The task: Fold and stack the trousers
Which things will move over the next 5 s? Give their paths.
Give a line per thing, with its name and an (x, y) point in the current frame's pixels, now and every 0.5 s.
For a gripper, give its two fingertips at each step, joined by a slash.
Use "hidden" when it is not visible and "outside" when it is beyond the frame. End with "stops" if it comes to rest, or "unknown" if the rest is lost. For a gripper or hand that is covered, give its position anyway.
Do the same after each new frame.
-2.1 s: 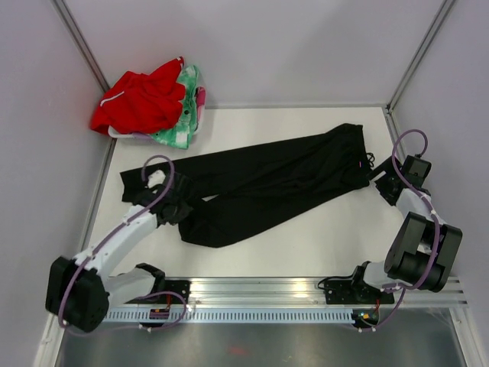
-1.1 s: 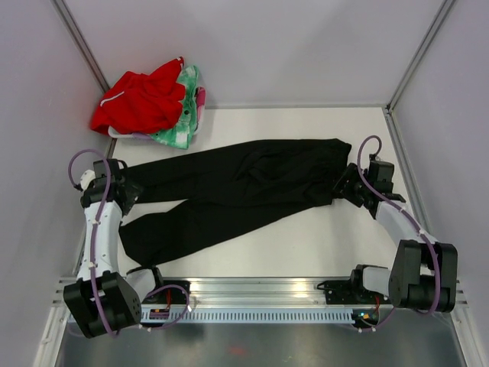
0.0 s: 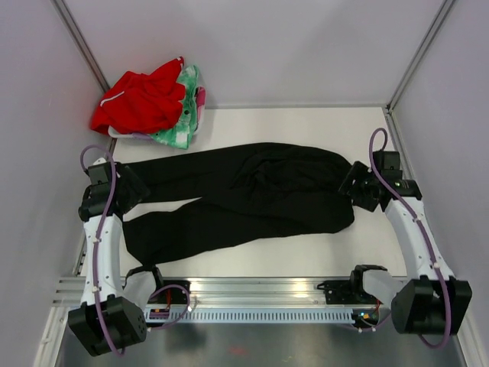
robot's left gripper: (126, 208)/(145, 192) (132, 224)/(150, 204) (130, 238)/(141, 214) (128, 243)/(134, 222) (123, 230)/(123, 230) (89, 232)/(90, 226) (98, 225)/(107, 198) (143, 183)/(164, 167) (115, 186)/(134, 167) (109, 189)/(127, 170) (105, 189)/(124, 172)
robot's right gripper: (336, 190)/(353, 202) (347, 193)/(363, 205) (343, 216)/(343, 216) (365, 170)/(365, 170) (369, 181)/(369, 181) (371, 204)/(371, 204) (358, 205)/(364, 210) (367, 156)/(390, 172) (356, 162)/(372, 175) (358, 170)/(362, 173) (375, 158)/(375, 158)

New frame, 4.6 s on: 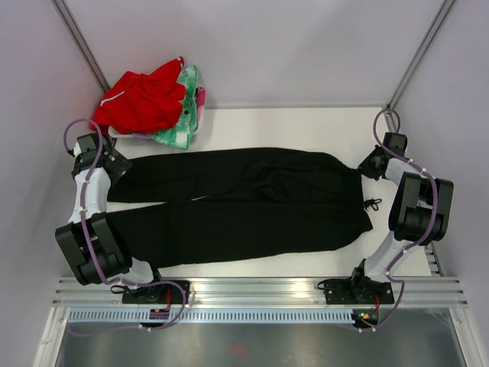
black trousers: (233, 206) (241, 203) (246, 202) (246, 202) (246, 202) (246, 202) (246, 202) (246, 201) (244, 196) (244, 193) (245, 188)
robot's left gripper: (108, 189)/(125, 170) (105, 187)/(124, 171) (113, 171)/(131, 157) (125, 167)/(143, 155) (129, 165)/(147, 155) (124, 164)/(140, 156) (138, 163)/(138, 163) (133, 155)/(133, 155) (122, 138)/(122, 138) (105, 138)/(105, 138) (73, 130)/(73, 130)
robot's right gripper: (359, 170)/(360, 170) (379, 154)/(379, 154) (381, 151)/(381, 151) (374, 157)/(374, 157) (374, 155)/(374, 155) (372, 154)/(372, 154) (372, 153)/(372, 153) (370, 146)/(370, 146) (370, 135)/(370, 135) (381, 129)/(381, 129) (409, 118)/(409, 118)

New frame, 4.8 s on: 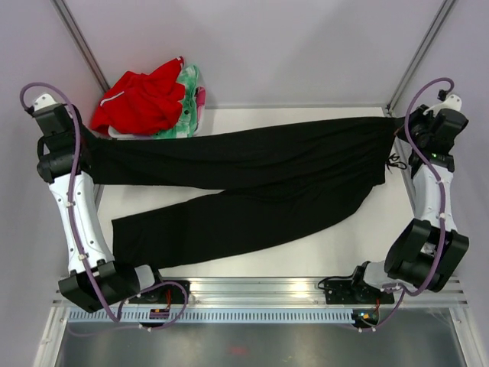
black trousers: (244, 186) (247, 190) (248, 195) (246, 190) (244, 197) (245, 208) (248, 212) (250, 215) (251, 216) (255, 216) (256, 216)
robot's left gripper: (88, 139)/(88, 139) (72, 138)/(72, 138) (102, 160)/(102, 160) (105, 141)/(105, 141) (106, 169)/(106, 169) (116, 194)/(116, 194) (122, 198)/(122, 198) (107, 213)/(107, 213) (107, 213)/(107, 213) (82, 217)/(106, 194) (128, 200)/(140, 188)
robot's right gripper: (397, 120)/(397, 120) (418, 119)/(418, 119) (393, 129)/(393, 129) (388, 114)/(388, 114) (382, 135)/(382, 135) (409, 152)/(409, 152) (413, 172)/(413, 172) (420, 189)/(420, 189) (420, 194)/(420, 194) (416, 174)/(427, 192) (398, 131)/(404, 134)

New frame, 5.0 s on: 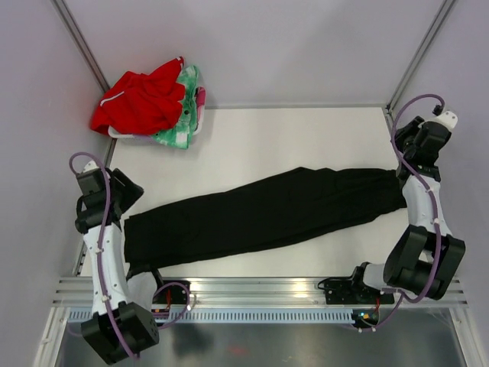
black trousers: (256, 216) (256, 216) (257, 213) (258, 196) (258, 186) stops
robot's left gripper: (129, 200)/(141, 188) (149, 220)/(149, 220) (152, 227)/(152, 227) (151, 201)/(151, 201) (147, 183)/(149, 180) (126, 156)/(147, 142) (130, 164)/(152, 152) (121, 195)/(140, 180) (116, 199)/(136, 187) (123, 196)/(137, 188) (135, 192)/(135, 192)
robot's right gripper: (398, 131)/(403, 134) (368, 177)/(368, 177) (365, 182)/(365, 182) (365, 171)/(365, 171) (364, 161)/(366, 162) (388, 115)/(413, 128) (372, 153)/(392, 168) (366, 145)/(384, 160) (353, 145)/(373, 158) (356, 147)/(376, 160) (352, 146)/(372, 158)

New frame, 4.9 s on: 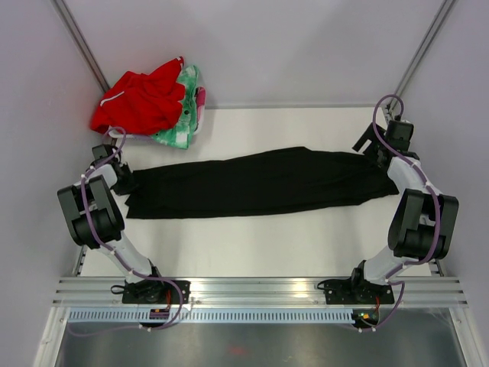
black trousers: (258, 184) (267, 183) (279, 183) (297, 182) stops
robot's left gripper: (135, 192)/(135, 192) (135, 184)/(135, 184) (202, 160)/(202, 160) (267, 153)/(267, 153) (271, 169)/(291, 165) (232, 149)/(256, 144) (243, 181)/(253, 182) (250, 172)/(265, 180) (254, 175)/(266, 182) (253, 159)/(269, 166) (256, 183)/(271, 188)
robot's right gripper: (354, 146)/(374, 159) (305, 147)/(327, 152) (303, 156)/(326, 161) (351, 130)/(373, 142) (346, 137)/(368, 148) (314, 141)/(335, 145) (281, 168)/(297, 170) (301, 155)/(321, 159) (306, 159)/(327, 164) (316, 159)/(338, 164) (311, 164)/(334, 169)

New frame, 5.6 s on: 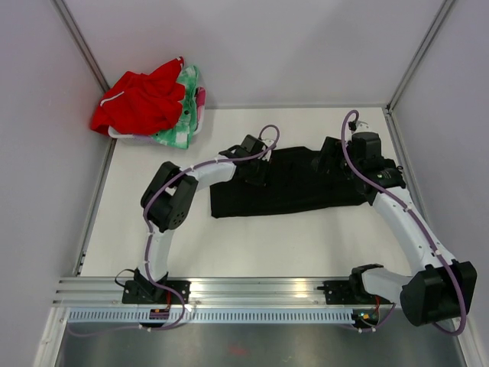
black trousers: (300, 183) (300, 183) (300, 183) (300, 183) (300, 182) (279, 184) (243, 188) (229, 186) (255, 186) (264, 184) (273, 183)
robot's left gripper: (268, 185)/(268, 185) (288, 196)/(289, 197) (262, 197)/(283, 204) (204, 179)/(224, 174) (214, 185)/(228, 180) (210, 187)/(210, 187) (164, 188)/(164, 188) (176, 165)/(176, 165) (235, 148)/(235, 148) (291, 158)/(291, 158) (295, 168)/(316, 166)
robot's right gripper: (313, 162)/(336, 167) (317, 169)/(339, 176) (318, 170)/(339, 177) (354, 152)/(373, 164) (347, 160)/(366, 171) (313, 166)/(333, 173) (300, 168)/(321, 172) (298, 188)/(314, 191) (299, 158)/(321, 163) (335, 141)/(357, 153) (336, 147)/(357, 159)

